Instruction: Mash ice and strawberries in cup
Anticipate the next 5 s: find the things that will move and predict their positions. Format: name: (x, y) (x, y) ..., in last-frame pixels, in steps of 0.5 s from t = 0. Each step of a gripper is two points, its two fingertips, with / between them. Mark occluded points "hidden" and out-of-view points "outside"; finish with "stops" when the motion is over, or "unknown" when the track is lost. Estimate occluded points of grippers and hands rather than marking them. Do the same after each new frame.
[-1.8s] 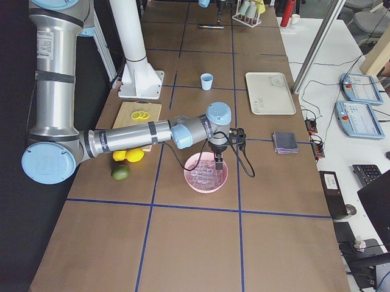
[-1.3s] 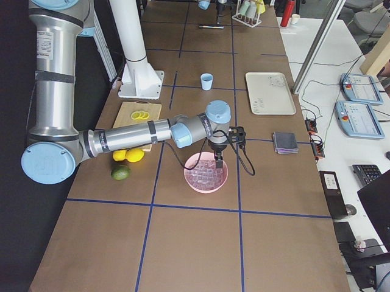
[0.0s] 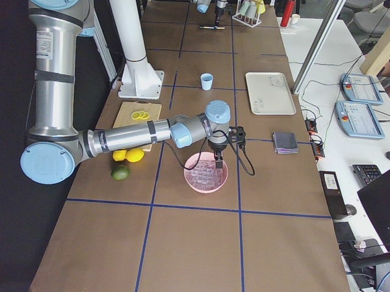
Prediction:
steel muddler with black tip: (212, 27) (212, 32) (212, 38) (212, 45) (213, 54) (212, 59) (211, 62) (211, 65) (210, 67) (210, 64) (214, 60)
robot's left gripper: (213, 29)/(213, 31) (219, 28)/(218, 29) (219, 32)/(218, 32) (216, 46)/(213, 47) (217, 54)/(214, 55) (220, 57)/(217, 59) (216, 61)/(213, 63) (214, 64)/(211, 65) (214, 65)/(211, 66) (214, 64)/(210, 65) (217, 56)/(214, 58)

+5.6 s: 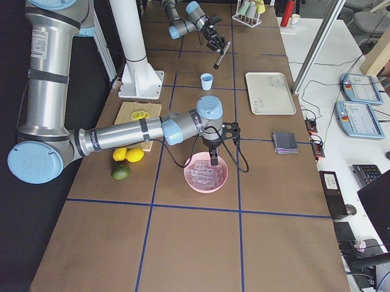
steel muddler with black tip: (222, 55) (218, 41) (215, 28) (211, 18) (210, 20) (210, 22) stops
robot's left gripper: (226, 53)/(223, 55) (233, 41)/(231, 43) (224, 22)/(222, 24) (211, 19)/(210, 21) (209, 21)/(209, 24) (211, 24)/(211, 27) (211, 25)/(211, 27) (210, 27)/(210, 29) (210, 27)/(209, 30) (212, 21)/(211, 29) (213, 5)/(211, 11)
robot's right gripper: (213, 145)/(215, 163) (213, 145)/(215, 163) (212, 147)/(213, 165) (211, 148)/(212, 166) (210, 148)/(211, 166) (210, 148)/(211, 166) (210, 148)/(211, 166) (210, 148)/(210, 166) (210, 148)/(211, 166) (210, 148)/(210, 167) (206, 159)/(207, 178)

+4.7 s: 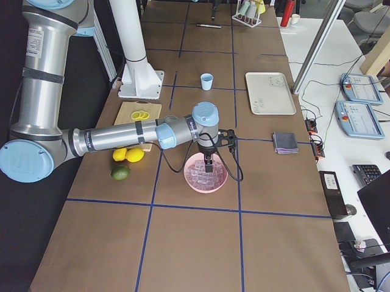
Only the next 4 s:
robot's left gripper: (213, 15)/(211, 22) outside/(211, 3) outside stops
robot's right gripper: (208, 152)/(209, 170) (202, 166)/(204, 186) (196, 173)/(198, 194) (189, 180)/(190, 202) (190, 180)/(192, 202) (190, 178)/(191, 200) (188, 179)/(190, 200) stops

